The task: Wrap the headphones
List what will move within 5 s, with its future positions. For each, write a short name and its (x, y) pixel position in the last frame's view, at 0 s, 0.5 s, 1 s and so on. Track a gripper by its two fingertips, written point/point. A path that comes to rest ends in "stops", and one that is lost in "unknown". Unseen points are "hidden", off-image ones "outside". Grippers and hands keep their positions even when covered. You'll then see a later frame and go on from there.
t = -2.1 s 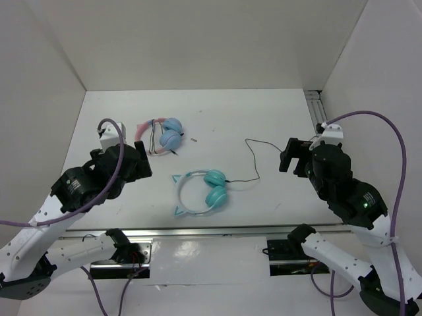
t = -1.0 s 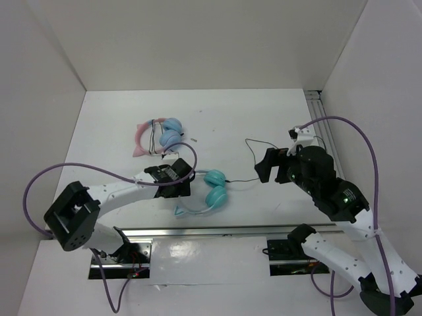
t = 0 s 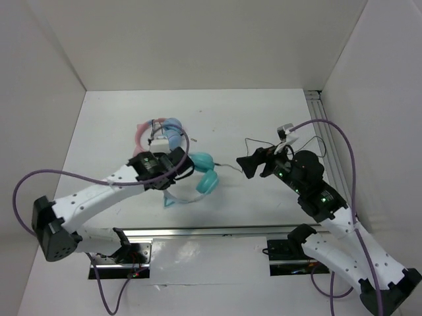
teal cat-ear headphones with black cable: (191, 178) (154, 136) (149, 136) (151, 142) (170, 170) (202, 198) (199, 202) (193, 189) (182, 154) (175, 125) (173, 136)
robot's left gripper: (160, 179)/(161, 179) (113, 139)/(114, 138) (107, 139)/(109, 138) (108, 142)/(110, 141) (139, 164)/(140, 164) (183, 181)/(183, 181) (181, 181)/(182, 182) (175, 168)/(175, 169) (145, 144)/(147, 144) (137, 127)/(138, 126) (141, 138)/(142, 137)
robot's right gripper: (237, 158)/(256, 151) (214, 150)/(230, 136) (209, 143)/(219, 135) (215, 143)/(215, 143) (238, 130)/(238, 130) (216, 155)/(216, 155) (204, 170)/(204, 170) (193, 176)/(198, 168) (198, 175)/(198, 175) (192, 188)/(192, 188) (184, 195)/(184, 195)

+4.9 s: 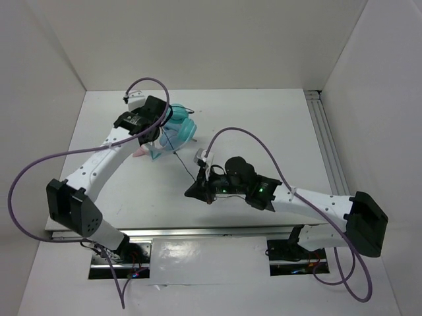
teal cat-ear headphones with black cable: (171, 130) (180, 159) (196, 177) (213, 191) (204, 201) (197, 193) (192, 180) (190, 171) (187, 161) (184, 158) (175, 145)
robot's left gripper: (140, 136)/(141, 136) (152, 143)/(153, 143) (165, 174)/(166, 174) (189, 181)/(189, 181) (179, 187)/(179, 188) (170, 176)/(171, 177) (162, 168)/(163, 169) (158, 162)/(159, 162) (155, 155)/(157, 155) (154, 154)/(155, 154) (143, 147)/(144, 147)
robot's right gripper: (185, 193)/(185, 193) (199, 177)/(199, 177) (222, 149)/(222, 149) (218, 152)/(218, 152) (217, 138)/(220, 135) (192, 170)/(193, 164) (213, 159)/(220, 151) (207, 180)/(214, 172) (196, 176)/(202, 172) (186, 171)/(190, 168) (192, 178)/(192, 178)

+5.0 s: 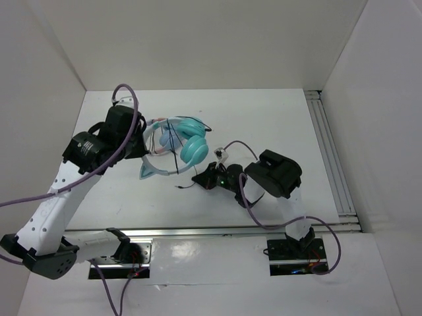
teal cat-ear headphones with black cable: (175, 145) (172, 135) (166, 135) (185, 153) (199, 183) (199, 187) (199, 188) (201, 193) (199, 194) (198, 194) (215, 172)
robot's left gripper: (143, 147)/(144, 147) (142, 137)/(143, 137) (135, 143)/(136, 142) (156, 152)/(157, 152) (177, 174)/(178, 175) (181, 181)/(182, 181) (178, 179)/(179, 179) (177, 182)/(178, 183) (175, 182)/(175, 182) (173, 180)/(174, 181) (184, 171)/(185, 171)
robot's right gripper: (192, 178)/(192, 178) (177, 187)/(177, 187) (187, 188)/(187, 188) (192, 175)/(192, 175) (203, 172)/(203, 172) (206, 169)/(206, 169) (204, 168)/(205, 166) (204, 163)/(205, 160) (205, 165)/(207, 160) (208, 165)/(223, 147) (234, 133)/(257, 125)

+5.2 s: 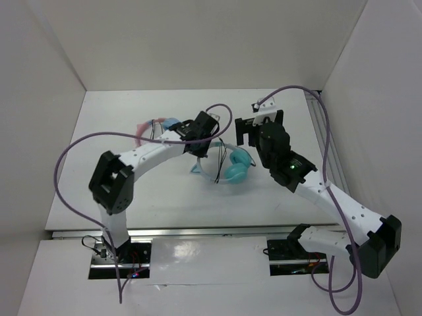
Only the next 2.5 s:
teal cat-ear headphones with black cable: (223, 162) (221, 137) (222, 135) stops
robot's left gripper: (200, 154)/(200, 154) (197, 131)/(198, 131) (197, 132)/(213, 135) (193, 106)/(214, 108) (116, 131)/(143, 129) (84, 166)/(112, 163)
robot's right gripper: (240, 126)/(266, 121) (242, 132)/(267, 128) (236, 136)/(261, 131) (236, 138)/(260, 133) (272, 134)/(299, 130) (291, 150)/(319, 146)

